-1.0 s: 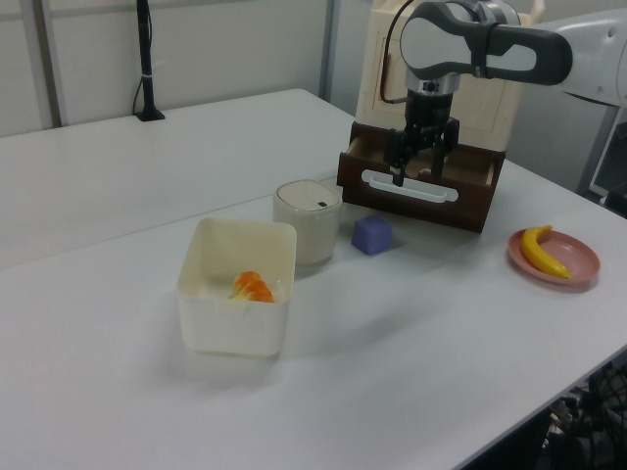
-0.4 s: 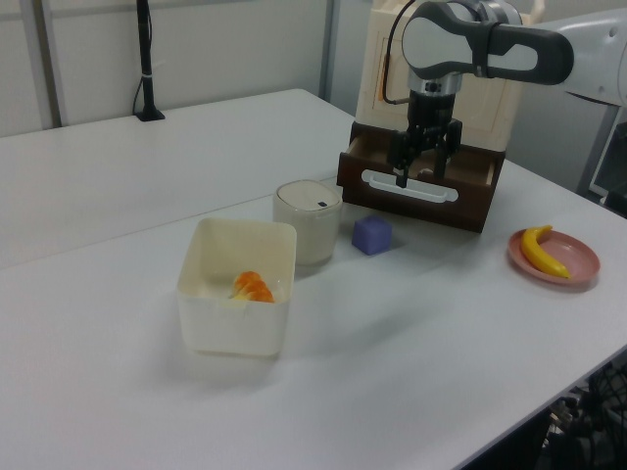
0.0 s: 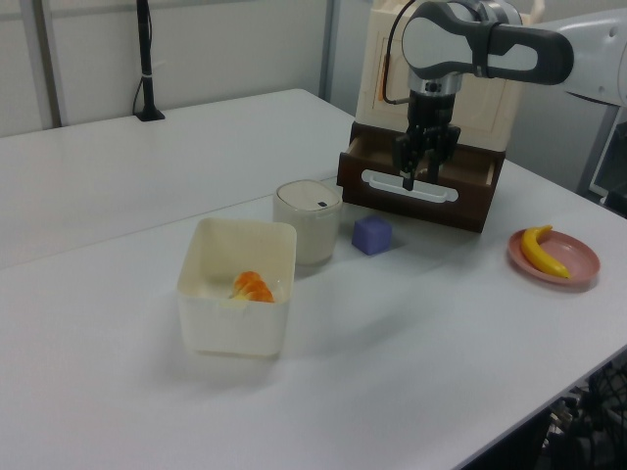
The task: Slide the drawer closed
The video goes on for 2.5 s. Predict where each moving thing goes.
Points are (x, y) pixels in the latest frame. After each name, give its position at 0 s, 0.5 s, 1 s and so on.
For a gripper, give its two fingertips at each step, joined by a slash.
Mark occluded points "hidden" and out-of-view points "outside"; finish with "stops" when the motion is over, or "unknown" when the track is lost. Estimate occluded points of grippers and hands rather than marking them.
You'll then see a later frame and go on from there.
brown drawer with white handle: (420, 172) (420, 172) (420, 172) (427, 162) (432, 147) (433, 146)
gripper: (431, 182)/(408, 189) (412, 195)/(411, 195) (396, 210)/(395, 210) (413, 193)/(413, 193) (433, 168)/(432, 168) (425, 178)/(424, 178)

